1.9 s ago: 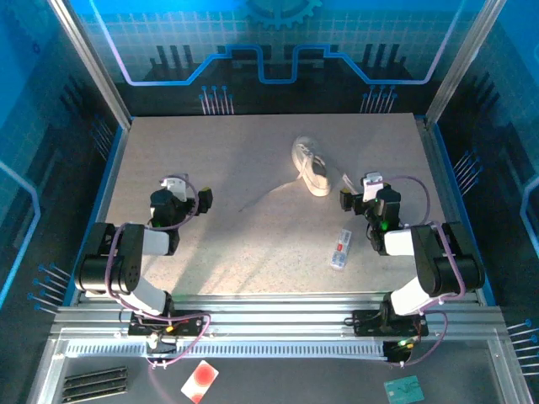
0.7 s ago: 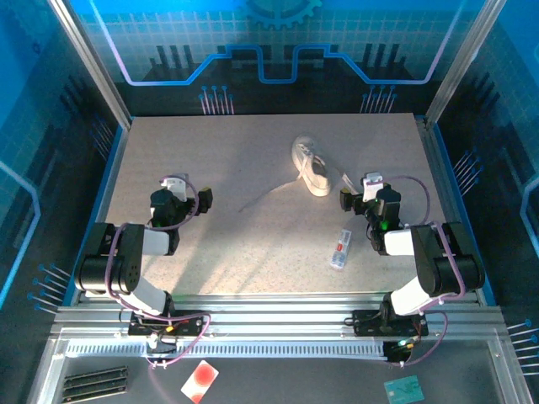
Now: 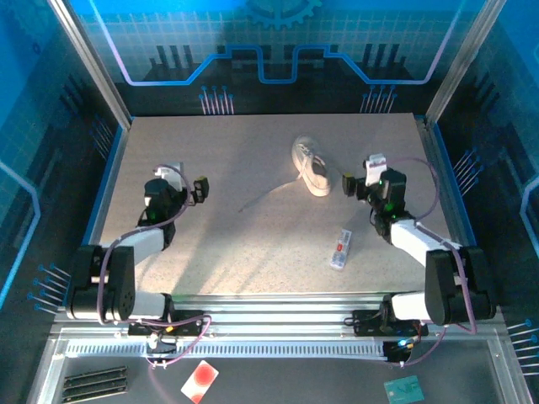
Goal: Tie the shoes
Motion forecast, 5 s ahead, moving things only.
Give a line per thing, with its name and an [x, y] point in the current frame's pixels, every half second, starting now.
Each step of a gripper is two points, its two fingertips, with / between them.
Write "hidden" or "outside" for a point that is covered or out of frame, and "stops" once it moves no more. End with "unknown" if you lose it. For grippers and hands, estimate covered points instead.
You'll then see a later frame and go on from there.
white sneaker: [311, 166] [310, 167] [291, 190] [279, 204] stops
white shoelace: [303, 178] [302, 179] [283, 194] [271, 203] [270, 203] [269, 203] [269, 202] [277, 200] [280, 199] [280, 198] [284, 185]
robot's left gripper: [174, 177]/[202, 178] [217, 176]/[242, 177] [230, 189]/[256, 192] [222, 205]/[242, 217] [233, 203]/[244, 221] [237, 206]/[244, 215] [225, 206]/[225, 206] [240, 189]/[240, 189] [244, 191]/[244, 191] [245, 191]/[245, 191] [271, 172]/[271, 172]
robot's right gripper: [348, 174]/[375, 170] [318, 158]/[335, 156] [309, 187]/[312, 187] [278, 208]/[292, 208] [300, 214]/[313, 200] [307, 216]/[314, 203] [314, 196]/[314, 196] [331, 184]/[347, 184] [327, 195]/[345, 199] [327, 198]/[327, 198] [313, 163]/[313, 163]

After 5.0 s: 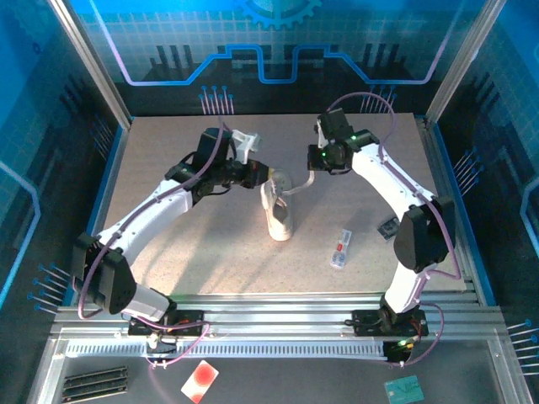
white shoelace: [284, 185] [289, 187] [289, 190] [288, 192] [288, 194] stops
robot's left gripper: [270, 173]/[271, 173] [312, 178]/[312, 178] [293, 173]/[303, 178] [266, 165]/[275, 168] [260, 177]/[269, 178] [261, 169]/[270, 171] [266, 184]/[274, 185] stops
robot's right gripper: [314, 163]/[314, 163] [306, 158]/[306, 158] [307, 158]/[307, 158] [298, 164]/[298, 164] [293, 186]/[293, 186] [296, 194]/[296, 194] [299, 199]/[299, 199] [299, 203]/[299, 203] [300, 196]/[300, 196] stops

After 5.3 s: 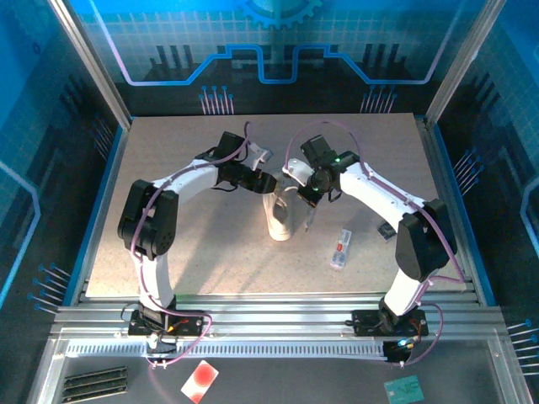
robot's left gripper: [269, 184]/[277, 187] [278, 190]/[279, 190] [277, 184]/[277, 184] [277, 180]/[277, 180] [277, 179]/[277, 179] [269, 174]/[276, 176] [248, 166]/[254, 171] [262, 176]/[265, 184] [268, 172]/[271, 181] [269, 173]/[270, 184] [269, 167]/[270, 180]
robot's right gripper: [304, 194]/[304, 194] [307, 194]/[307, 194] [306, 191]/[306, 191] [298, 191]/[298, 191] [289, 190]/[289, 190] [281, 188]/[281, 188] [280, 191]/[280, 191] [280, 191]/[280, 191] [281, 194]/[281, 194] stops

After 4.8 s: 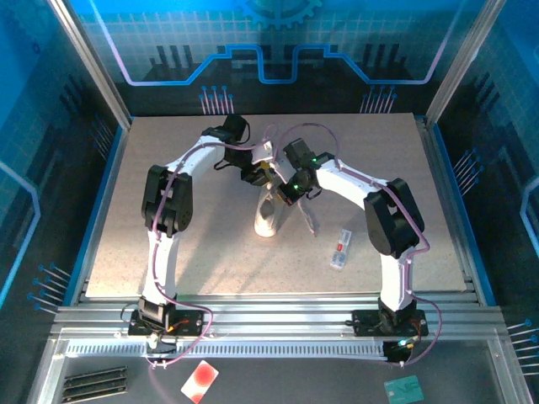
white shoelace: [286, 198] [286, 195] [286, 195] [286, 195] [286, 194] [286, 194] [285, 194] [280, 191] [275, 189] [266, 189] [265, 196]
robot's left gripper: [270, 169]/[271, 182] [258, 166]/[259, 179] [265, 174]/[264, 188] [269, 172]/[268, 185] [271, 175]/[270, 186] [269, 180]/[269, 180] [266, 181]/[266, 181] [251, 185]/[251, 185] [231, 196]/[231, 196] [191, 192]/[191, 192] [177, 208]/[177, 208]
robot's right gripper: [283, 196]/[283, 196] [283, 182]/[283, 182] [282, 180]/[282, 180] [281, 181]/[281, 181] [278, 179]/[278, 179] [284, 189]/[295, 181] [294, 207]/[306, 201] [308, 206]/[308, 206] [318, 194]/[318, 194] [320, 191]/[320, 191] [339, 202]/[339, 202]

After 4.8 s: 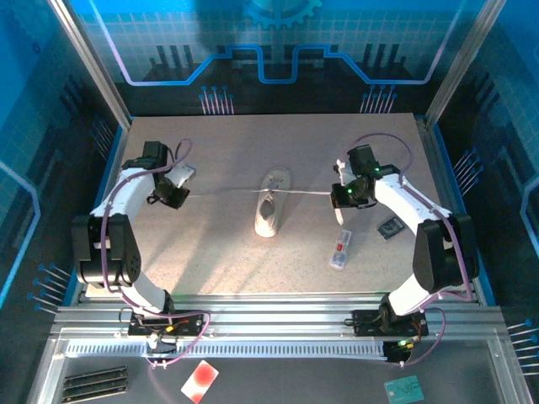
white sneaker: [272, 202] [267, 207] [266, 214] stops
white shoelace: [266, 194] [264, 199] [267, 212] [267, 212] [267, 212] [268, 211] [277, 210] [281, 210] [270, 204] [261, 201] [260, 203]
robot's left gripper: [180, 202]/[180, 202] [166, 213]/[166, 213] [163, 212]/[176, 216] [214, 209]/[222, 223] [229, 212]/[236, 225] [229, 213]/[229, 214] [249, 196]/[249, 196] [260, 189]/[260, 189] [261, 200]/[261, 200] [262, 214]/[262, 214] [263, 206]/[263, 206]
robot's right gripper: [334, 202]/[334, 202] [339, 205]/[339, 205] [321, 194]/[331, 191] [298, 214]/[308, 205] [296, 226]/[306, 215] [296, 226]/[306, 215] [297, 229]/[307, 218] [308, 221]/[309, 220] [296, 180]/[296, 180] [233, 181]/[240, 175] [266, 177]/[274, 169]

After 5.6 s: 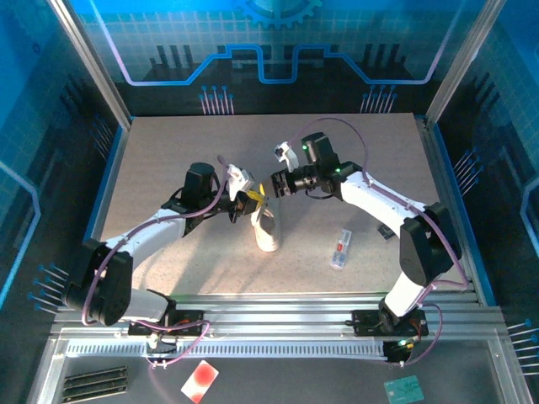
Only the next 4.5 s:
robot's left gripper: [262, 200]/[262, 200] [263, 198]/[263, 198] [256, 193]/[261, 201] [228, 186]/[235, 199] [224, 193]/[226, 209] [222, 205]/[222, 205] [221, 184]/[221, 184] [249, 216]/[249, 216] [286, 217]/[286, 217] [292, 208]/[303, 209]
robot's right gripper: [260, 188]/[270, 184] [259, 193]/[265, 191] [264, 193]/[264, 193] [265, 195]/[265, 195] [265, 197]/[265, 197] [266, 198]/[266, 198] [263, 198]/[263, 198] [254, 186]/[254, 186] [259, 187]/[259, 187] [261, 186]/[261, 186]

